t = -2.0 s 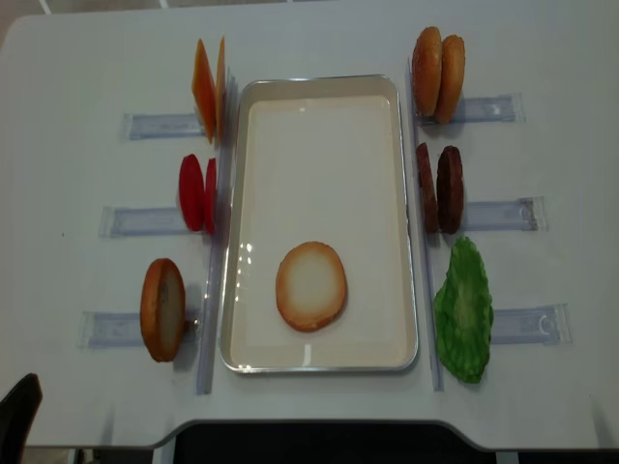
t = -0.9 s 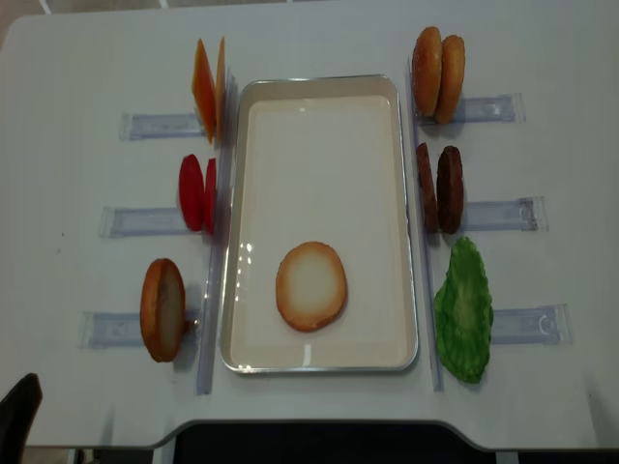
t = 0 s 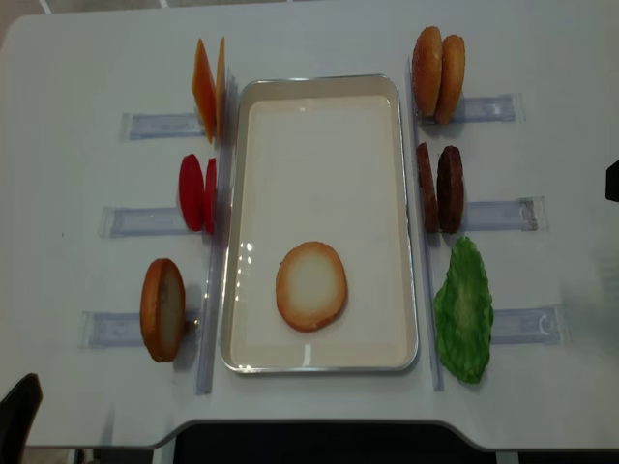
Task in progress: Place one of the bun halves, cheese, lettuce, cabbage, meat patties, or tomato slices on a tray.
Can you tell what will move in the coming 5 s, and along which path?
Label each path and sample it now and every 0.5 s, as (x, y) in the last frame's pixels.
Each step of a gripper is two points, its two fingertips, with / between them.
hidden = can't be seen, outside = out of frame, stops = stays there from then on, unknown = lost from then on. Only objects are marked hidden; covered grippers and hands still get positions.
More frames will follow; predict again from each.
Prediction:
green lettuce leaf: (467, 305) (467, 305) (467, 305) (467, 305) (467, 305) (467, 305) (467, 305) (461, 307) (459, 310) (460, 307) (452, 276)
right black gripper: outside (584, 210)/(617, 217) (530, 269)/(602, 269) (473, 267)/(556, 272) (462, 274)/(543, 276) (451, 281)/(530, 280) (440, 288)/(517, 284) (451, 297)/(492, 294) (460, 304)/(477, 302) (465, 301)/(477, 299) (459, 263)/(471, 261)

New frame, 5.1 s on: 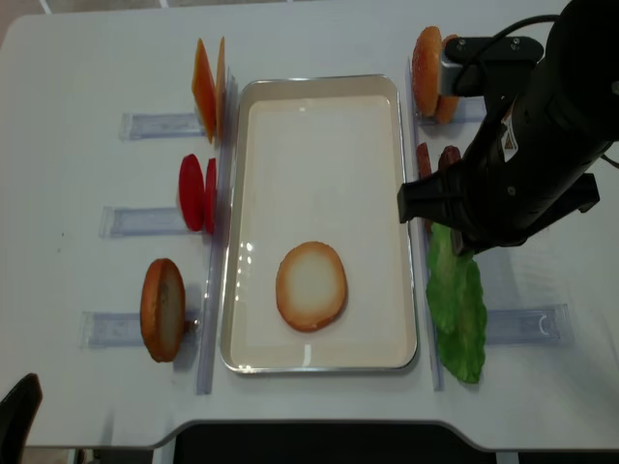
green lettuce leaf: (450, 269) (377, 236) (310, 241) (270, 260) (264, 250) (271, 255) (285, 264) (295, 272) (302, 274) (308, 278) (312, 280)
right black gripper: (458, 254)/(470, 252) (386, 223)/(399, 222) (318, 228)/(330, 228) (274, 248)/(286, 247) (270, 243)/(281, 242) (278, 247)/(288, 246) (292, 256)/(302, 254) (307, 261)/(316, 259) (317, 261)/(330, 258) (315, 260)/(349, 254) (334, 243)/(376, 237)

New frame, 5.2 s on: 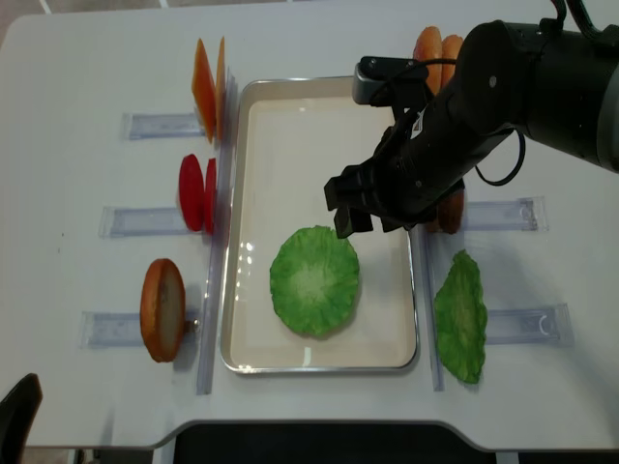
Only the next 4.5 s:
right black gripper: (341, 237)/(387, 230) (399, 204)/(456, 193) (457, 170)/(524, 157) (501, 148)/(567, 135) (578, 145)/(608, 133) outside outside outside outside outside

